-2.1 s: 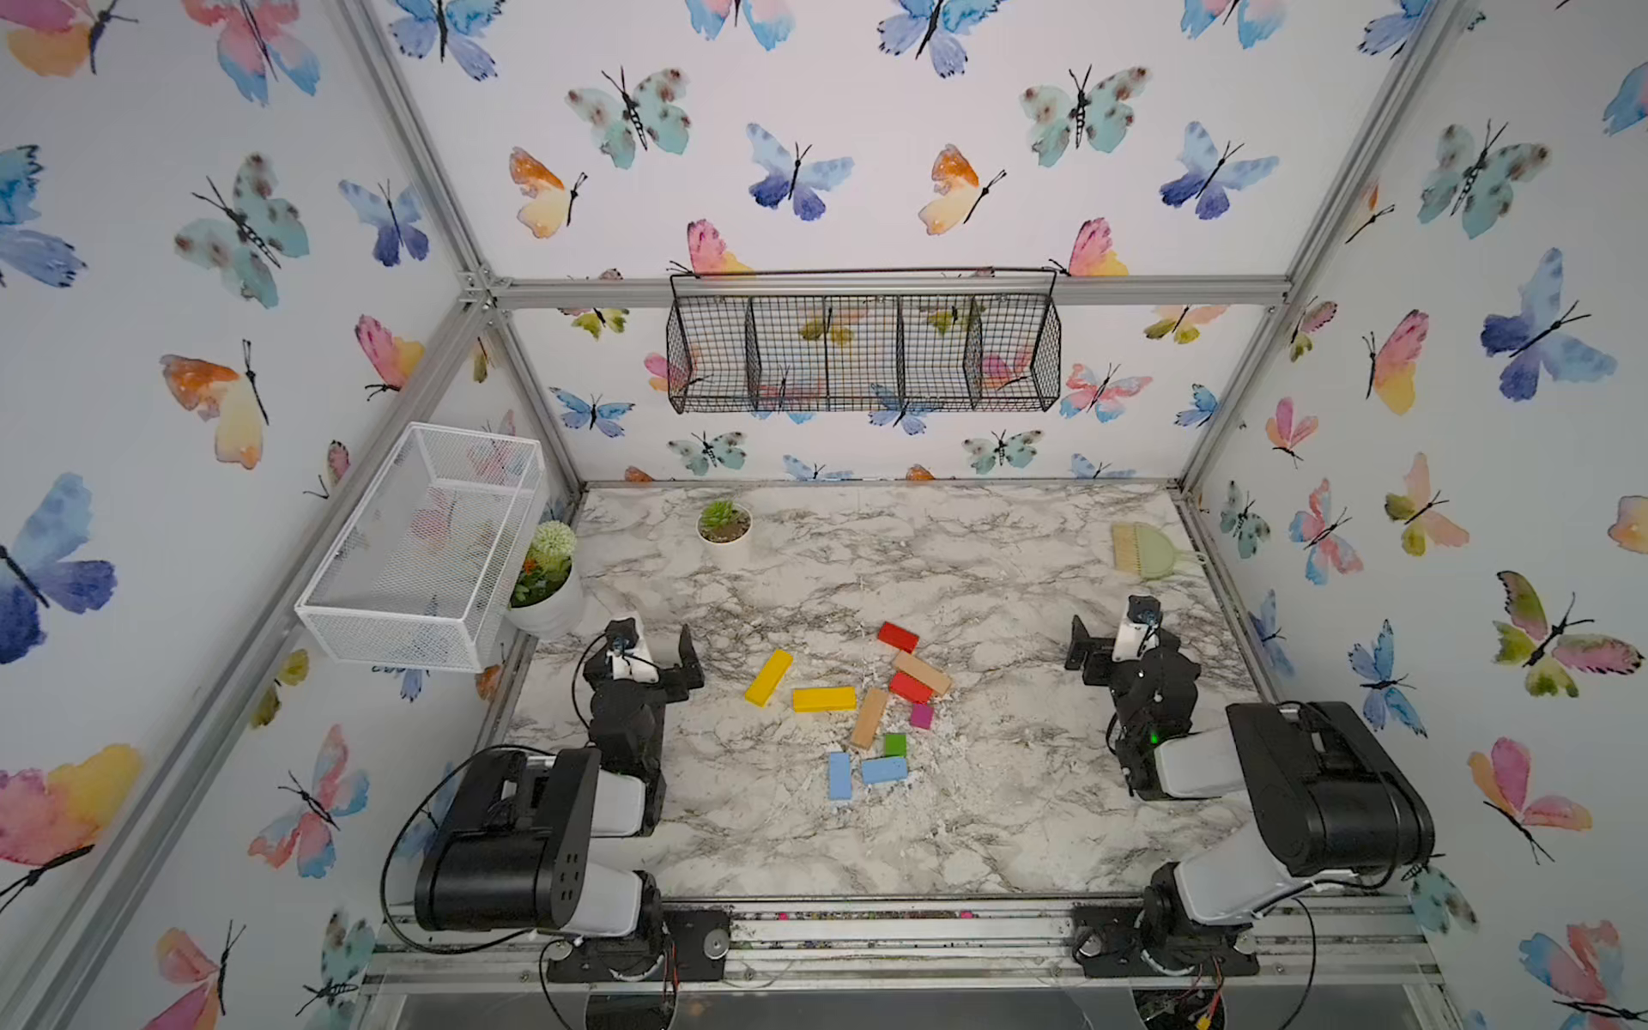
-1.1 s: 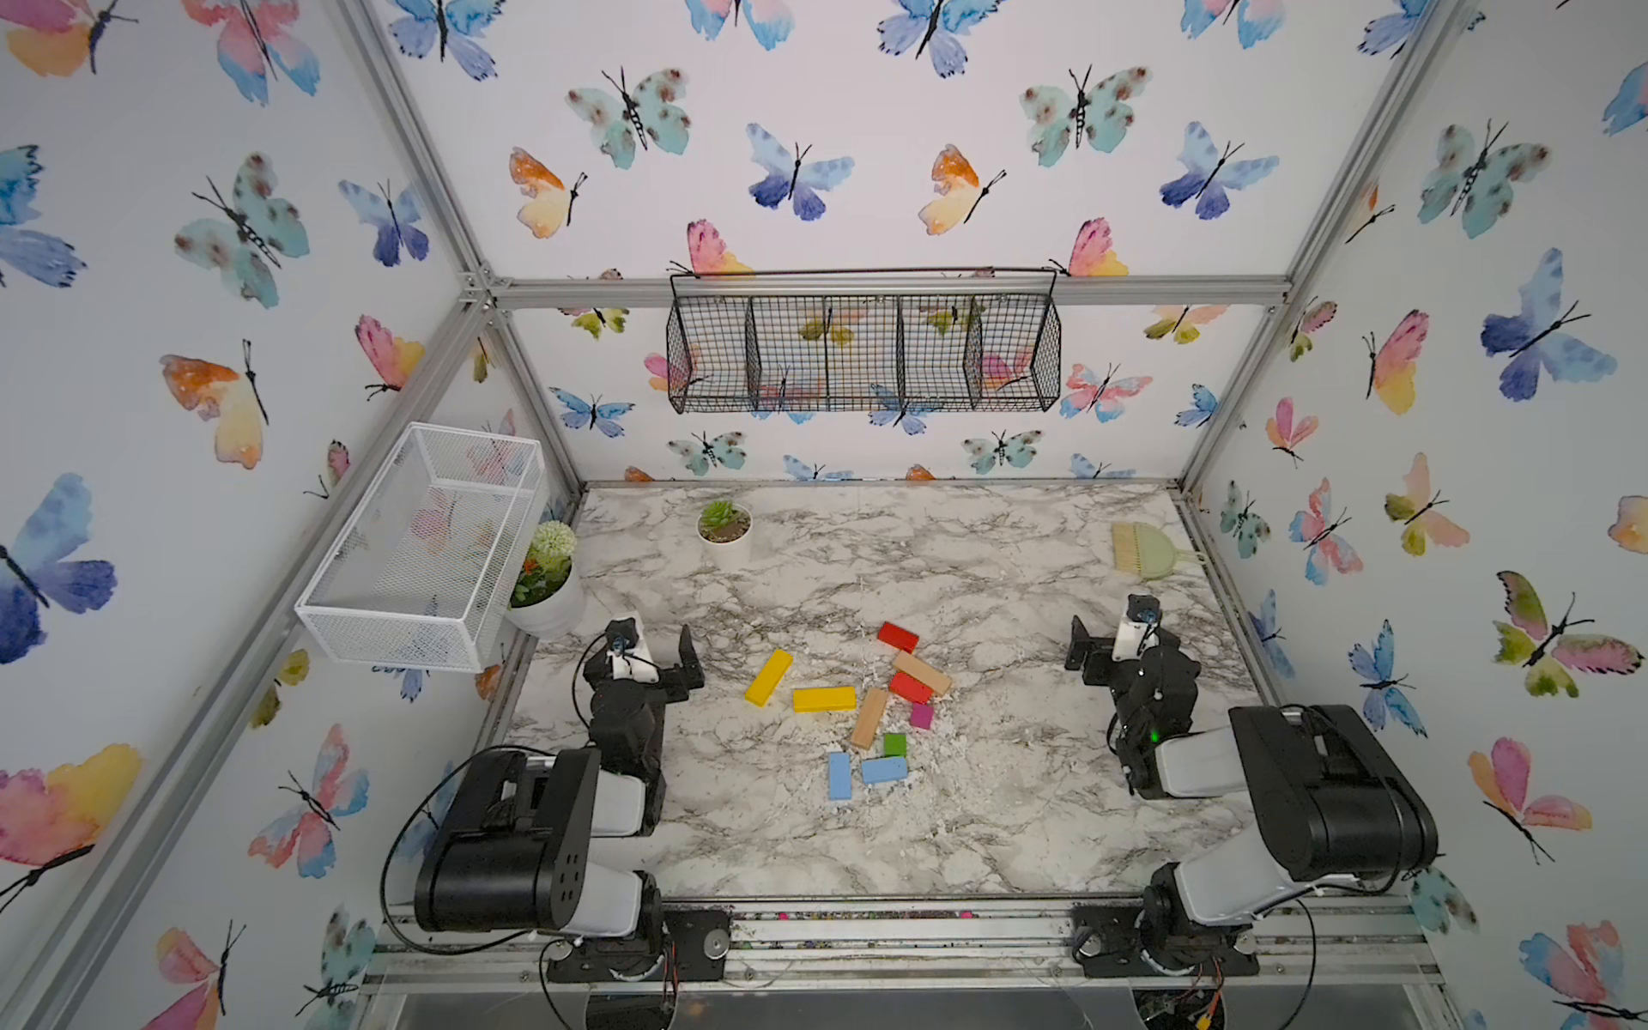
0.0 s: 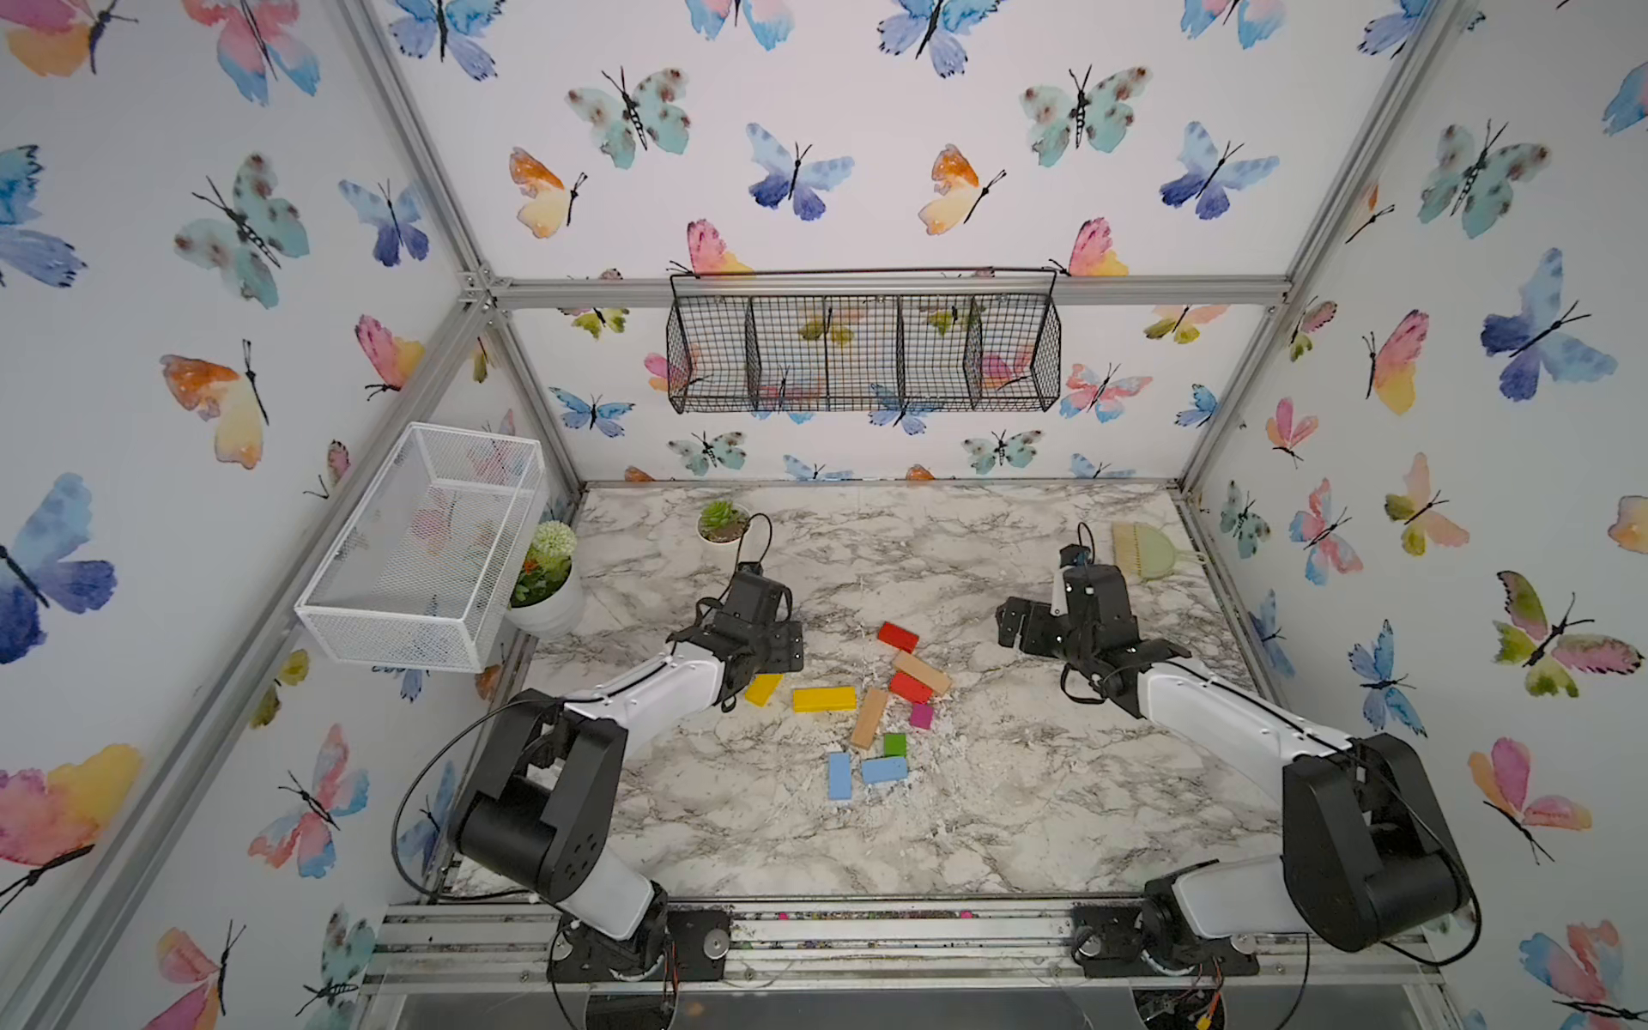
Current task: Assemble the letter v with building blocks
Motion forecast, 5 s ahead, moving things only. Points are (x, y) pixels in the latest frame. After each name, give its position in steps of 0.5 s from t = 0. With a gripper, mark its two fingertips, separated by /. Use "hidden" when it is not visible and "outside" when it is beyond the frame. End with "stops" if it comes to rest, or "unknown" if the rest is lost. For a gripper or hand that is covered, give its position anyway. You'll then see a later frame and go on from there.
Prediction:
robot's left gripper: (735, 643)/(791, 641) (737, 674)/(784, 674) (754, 669)/(776, 668) (760, 667)/(777, 665) (759, 667)/(775, 660) (754, 659)/(770, 650) (752, 663)/(767, 655) (746, 662)/(772, 648) (724, 645)/(772, 618) (643, 615)/(709, 582) (607, 633)/(674, 596)
robot's right gripper: (999, 612)/(1057, 622) (1010, 639)/(1070, 650) (1015, 641)/(1075, 653) (1015, 648)/(1076, 658) (1007, 648)/(1068, 655) (998, 653)/(1058, 656) (995, 653)/(1055, 656) (993, 655)/(1053, 658) (951, 651)/(1011, 641) (826, 693)/(879, 656) (803, 719)/(850, 676)

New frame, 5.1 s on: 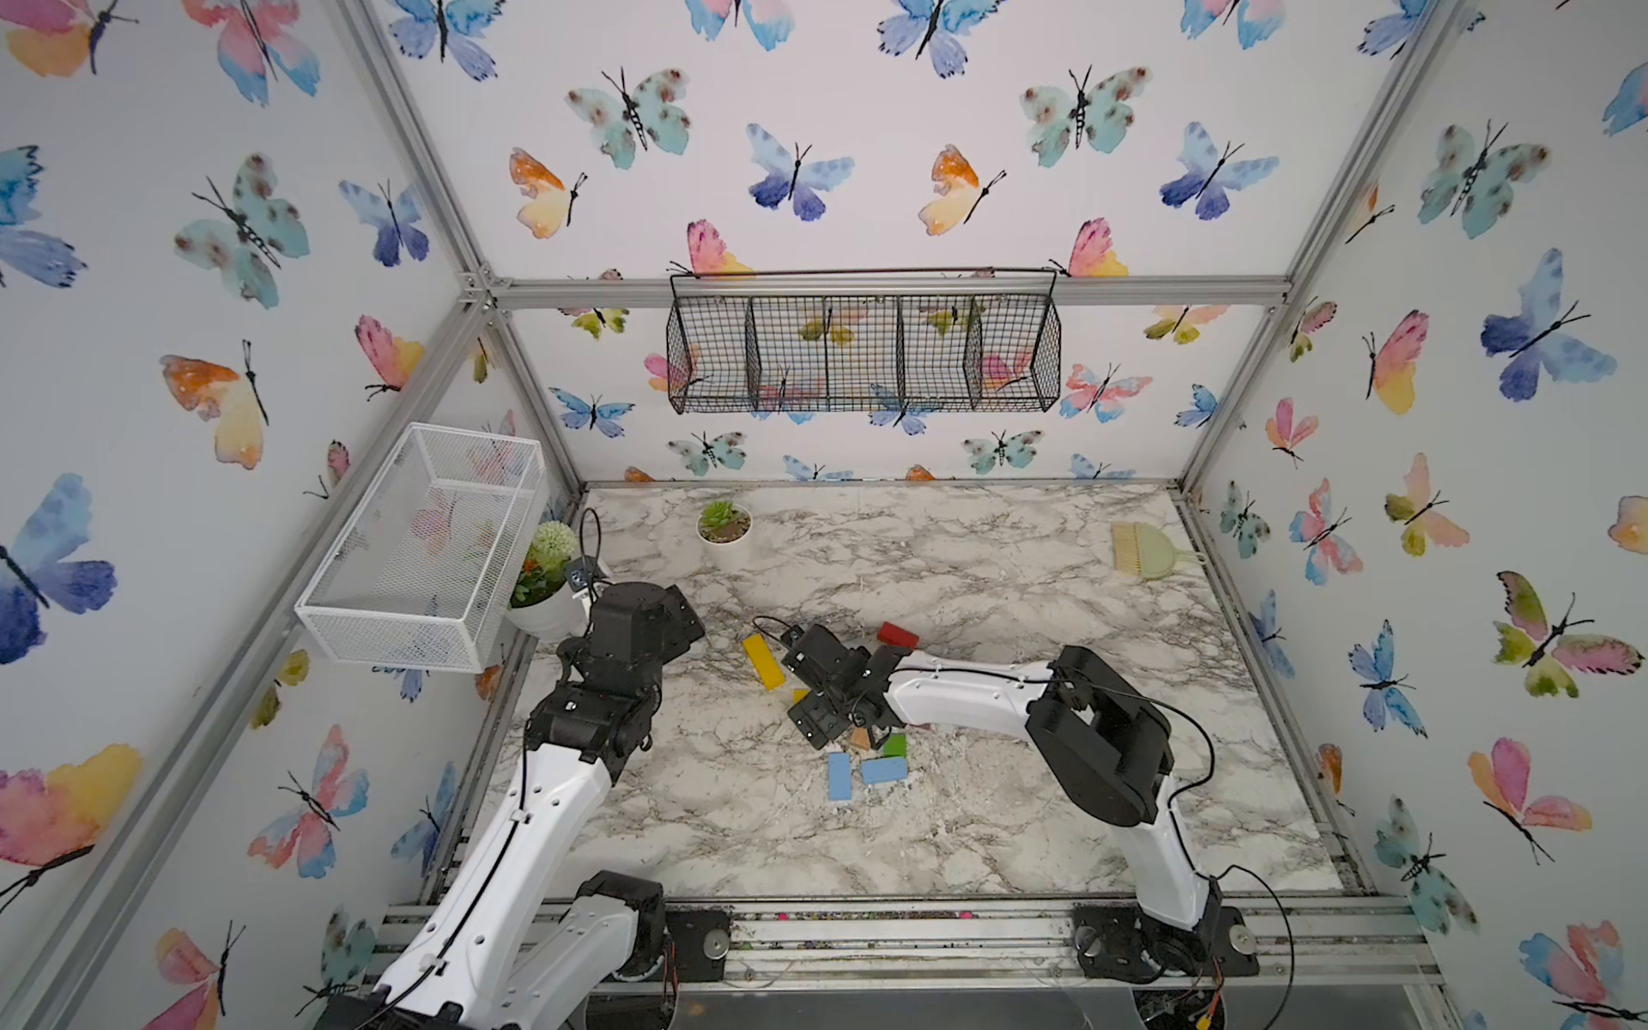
yellow block: (824, 698) hidden hidden hidden hidden (881, 669) stops
robot's right gripper: (805, 719)/(852, 676) (797, 700)/(845, 660) (828, 679)/(880, 647) (864, 674)/(917, 647) (824, 698)/(878, 663) (800, 785)/(850, 740) (802, 801)/(850, 759) (796, 800)/(839, 762) (794, 799)/(833, 762) (812, 792)/(839, 767) (818, 788)/(836, 772)

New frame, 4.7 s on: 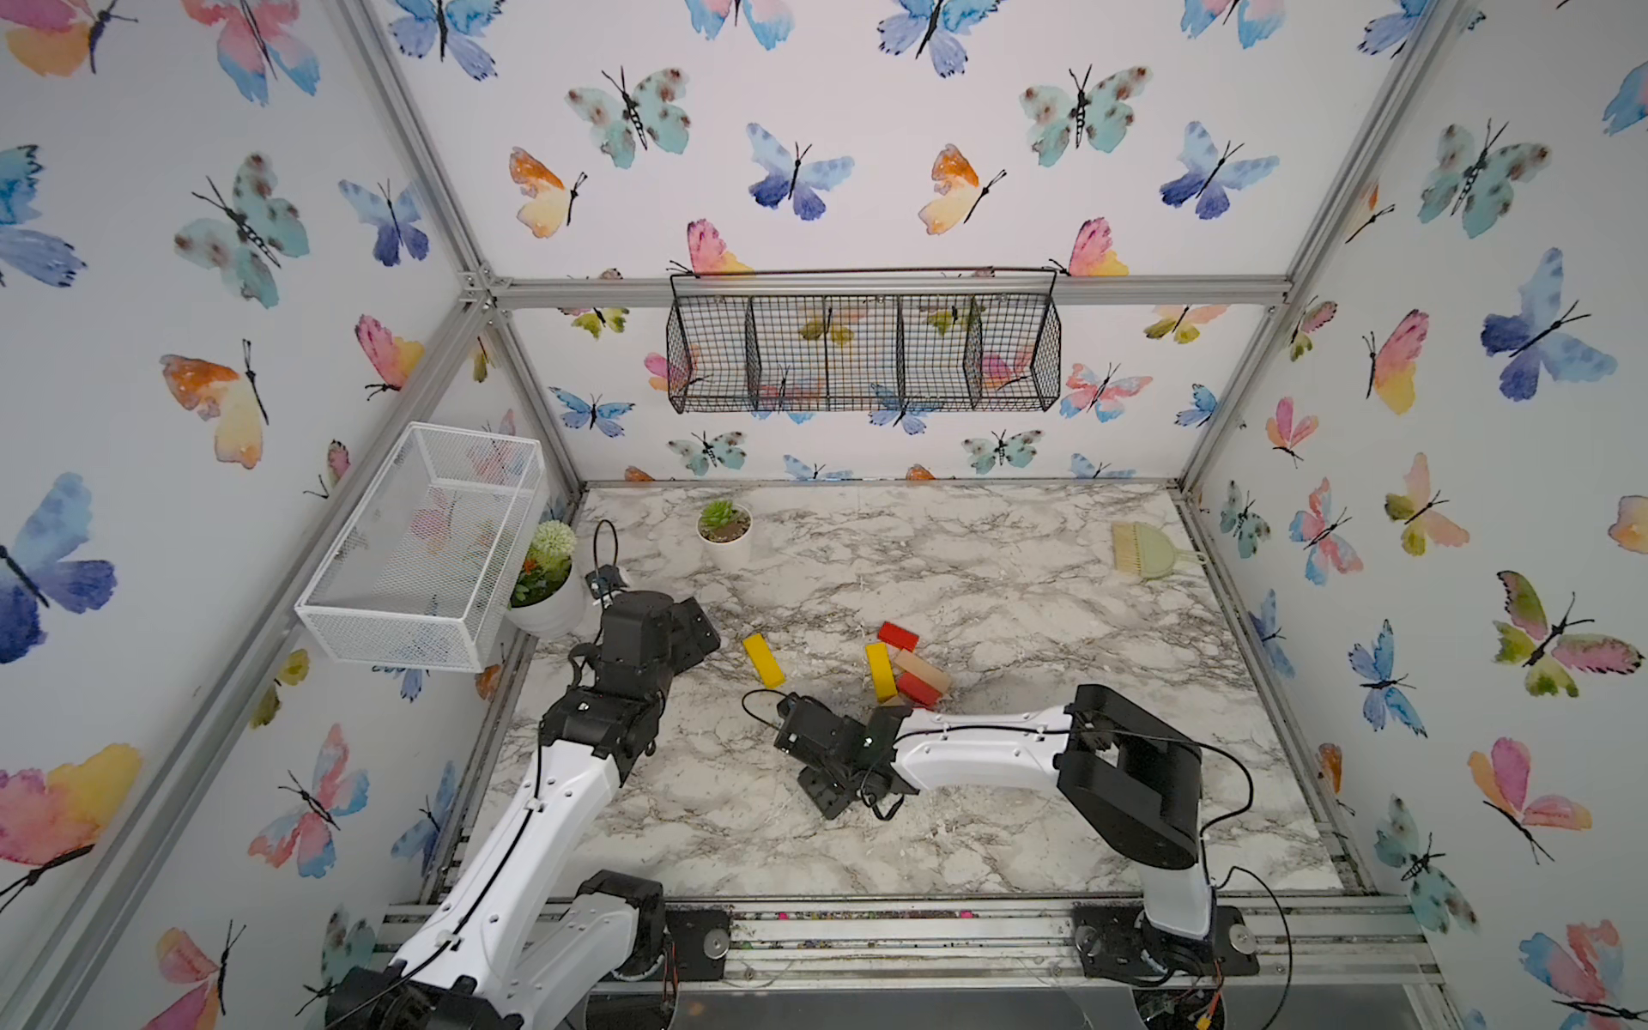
robot's right gripper: (815, 791)/(836, 772) (818, 787)/(836, 771) (805, 770)/(821, 755) (810, 739)/(826, 725) (792, 722)/(807, 708) (783, 714)/(798, 701) (778, 709)/(793, 697) (776, 705)/(791, 693) (773, 700)/(789, 689) (769, 701)/(790, 686) (773, 710)/(809, 683)

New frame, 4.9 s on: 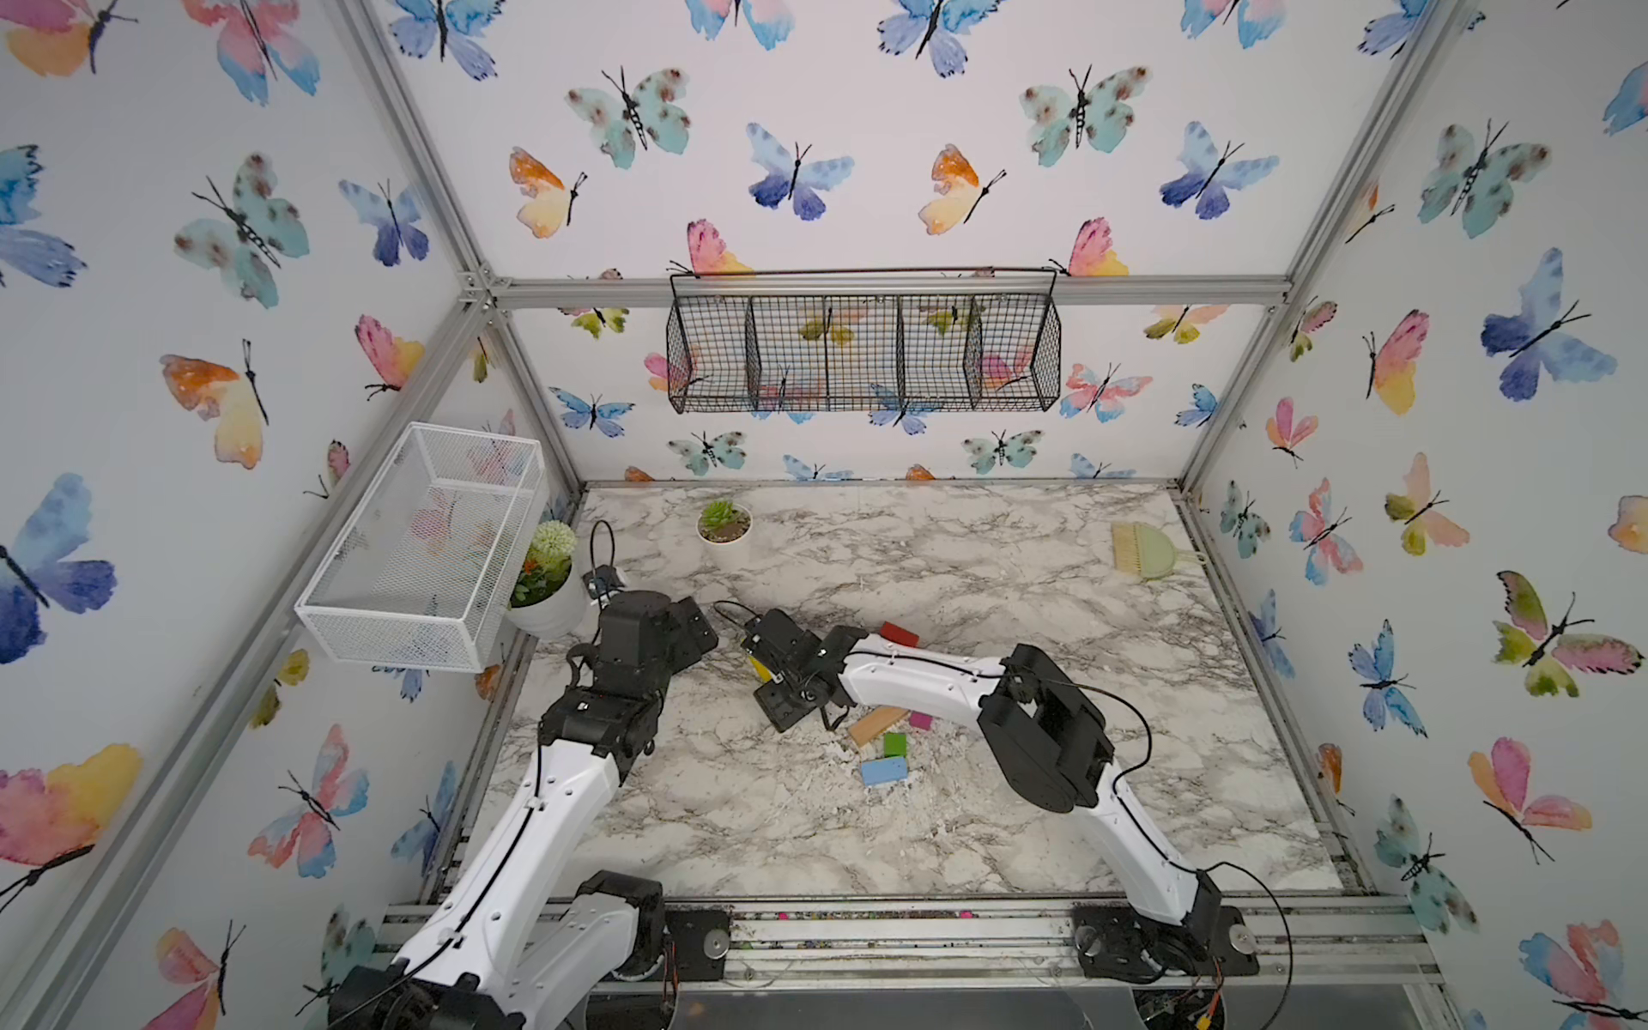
robot's right gripper: (769, 708)/(803, 683) (784, 688)/(835, 655) (842, 727)/(896, 696) (872, 757)/(927, 729) (871, 751)/(926, 725) (871, 752)/(925, 727) (872, 748)/(915, 728) (876, 748)/(908, 733) (885, 749)/(909, 738) (887, 748)/(906, 740) (887, 734)/(905, 725)

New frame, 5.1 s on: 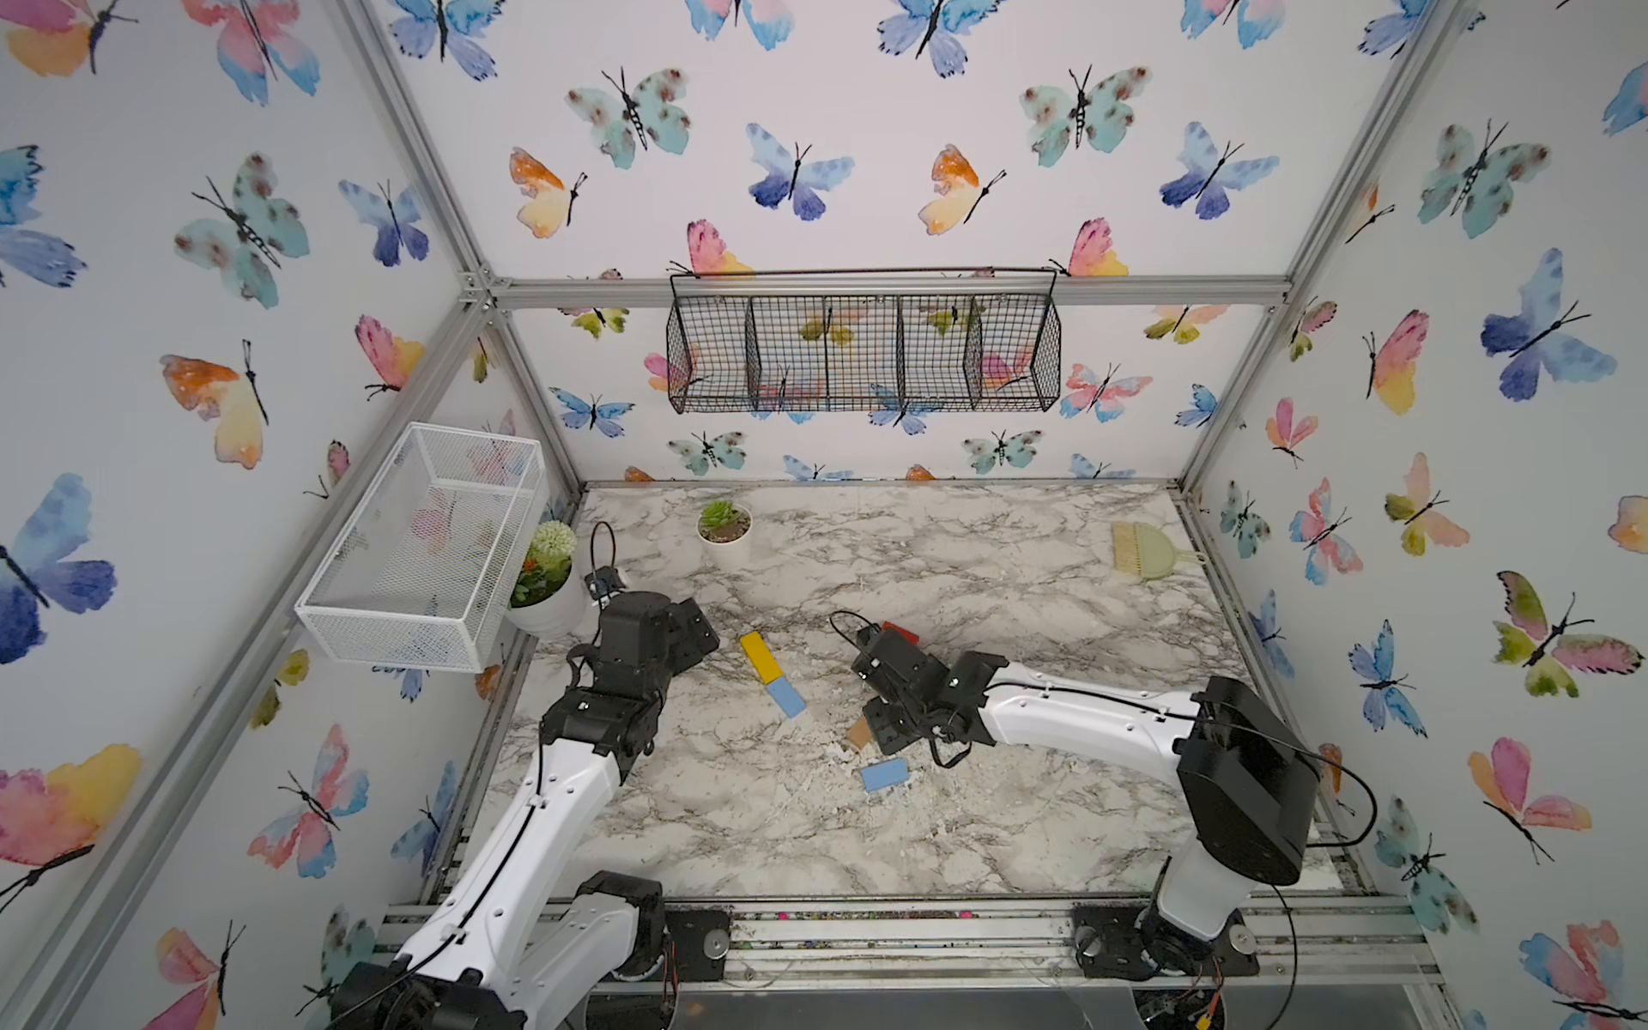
robot's right gripper: (877, 721)/(895, 712) (836, 711)/(853, 699) (816, 727)/(831, 713) (808, 732)/(823, 719) (805, 732)/(819, 719) (798, 729)/(812, 715) stops

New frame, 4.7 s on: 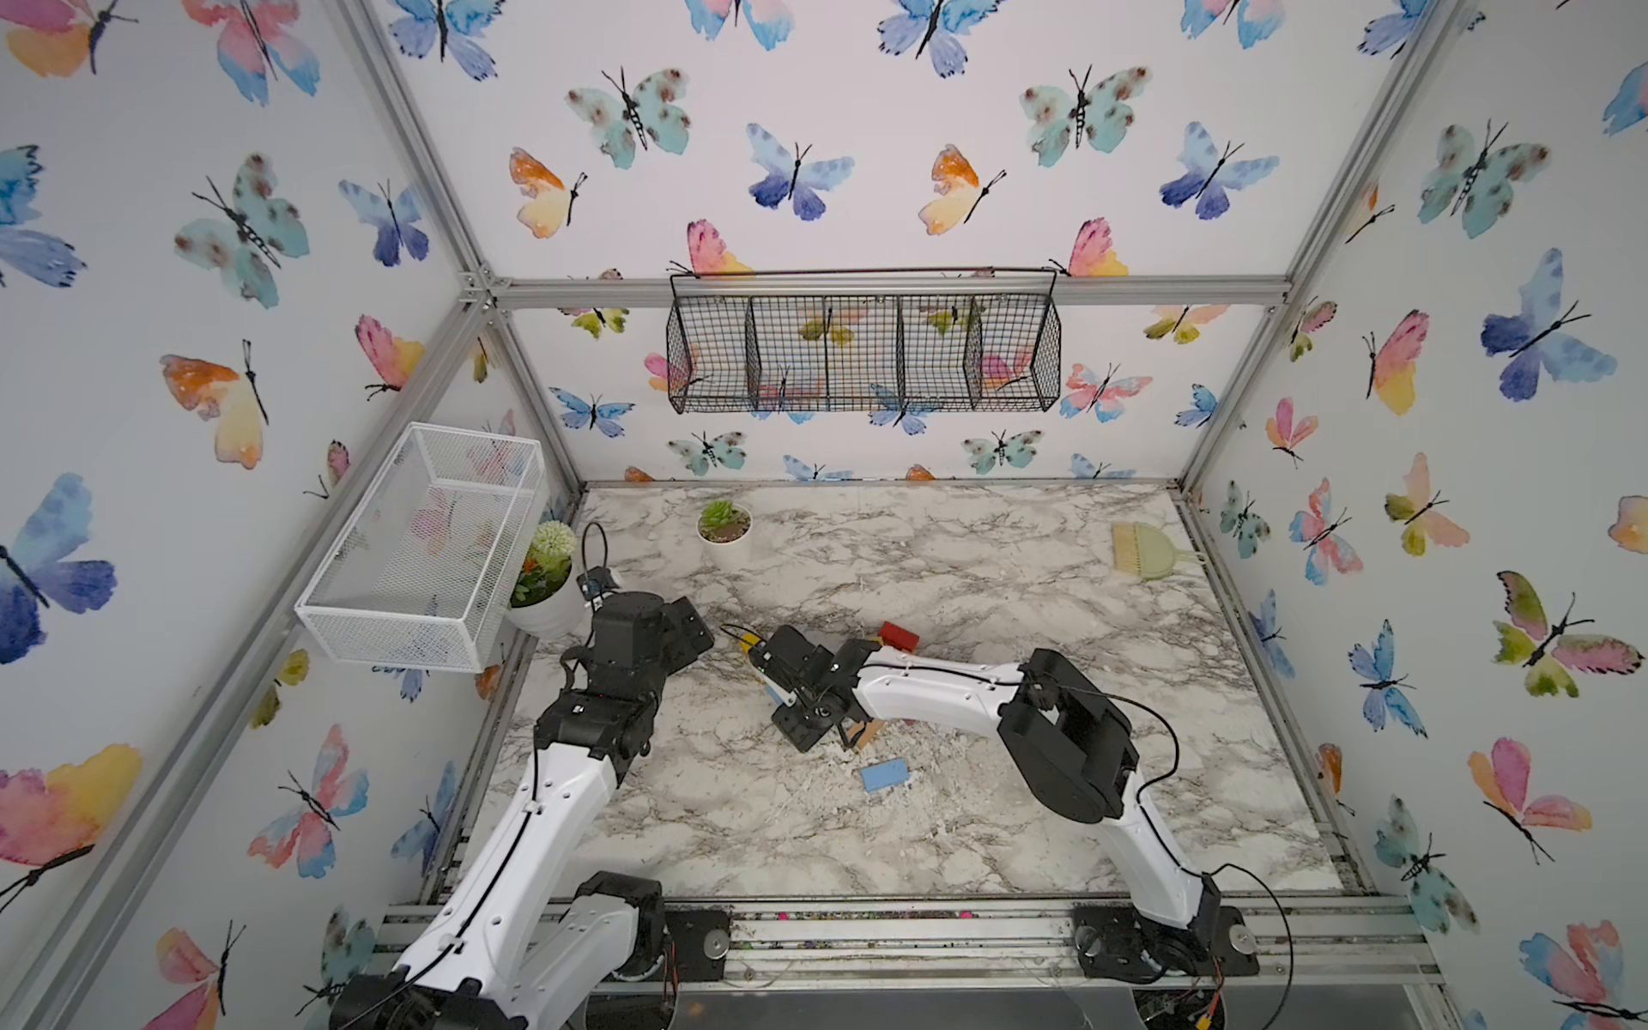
robot's left gripper: (626, 643)/(690, 608) (626, 642)/(689, 608) (625, 642)/(689, 608) (625, 642)/(689, 608) (625, 643)/(688, 608) (625, 643)/(688, 608) (626, 642)/(689, 608) (626, 642)/(690, 608) (639, 640)/(703, 610) (770, 649)/(837, 656) (839, 726)/(895, 756)
robot's right gripper: (791, 727)/(806, 713) (787, 731)/(812, 708) (794, 732)/(829, 700) (822, 712)/(865, 679) (879, 731)/(924, 704) (883, 786)/(927, 761) (876, 819)/(918, 796) (856, 809)/(899, 787) (863, 795)/(908, 773) (926, 700)/(985, 693) (986, 678)/(1047, 682)

